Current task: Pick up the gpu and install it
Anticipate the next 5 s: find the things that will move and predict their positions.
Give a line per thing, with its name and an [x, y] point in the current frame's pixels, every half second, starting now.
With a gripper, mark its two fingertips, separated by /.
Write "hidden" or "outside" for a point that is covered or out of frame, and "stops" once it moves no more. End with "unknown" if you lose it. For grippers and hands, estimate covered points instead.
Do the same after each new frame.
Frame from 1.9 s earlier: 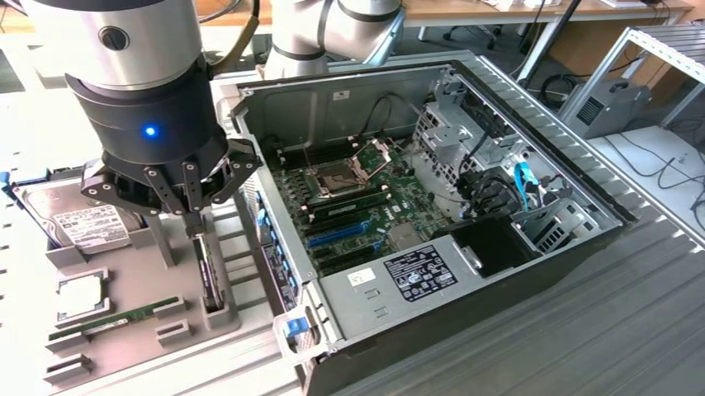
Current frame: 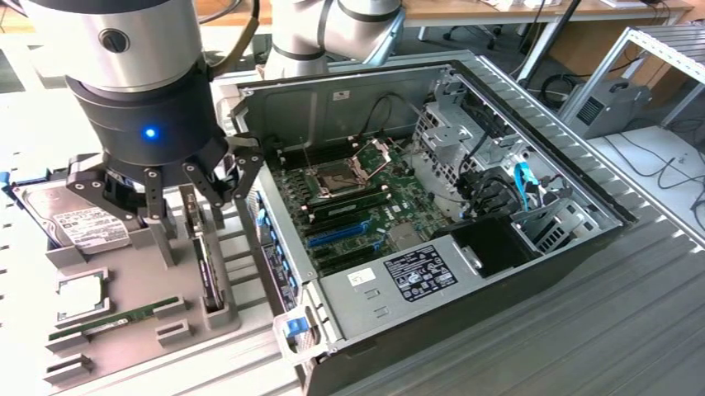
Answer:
gripper: [219, 222]/[176, 231] [219, 224]/[177, 233] [220, 226]/[178, 235] [220, 228]/[178, 237] [220, 230]/[179, 239] [221, 231]/[179, 240] [221, 235]/[181, 244] [223, 241]/[183, 250] [225, 253]/[187, 262] stops

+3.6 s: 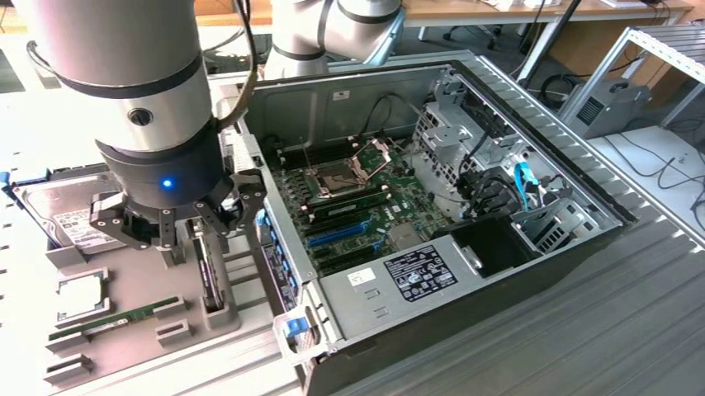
gripper: [223, 244]/[184, 253] [226, 255]/[188, 264] [226, 256]/[189, 265] [225, 252]/[188, 261] [224, 251]/[188, 260] [225, 254]/[189, 263] [225, 256]/[189, 264] stops

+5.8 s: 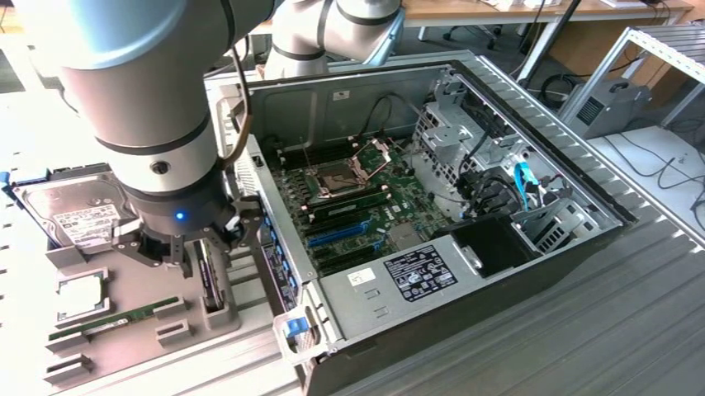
gripper: [227, 262]/[192, 271] [227, 263]/[192, 272] [227, 264]/[192, 272] [227, 265]/[193, 273] [227, 264]/[193, 273] [225, 258]/[191, 266] [224, 255]/[191, 262] [222, 249]/[190, 256] stops

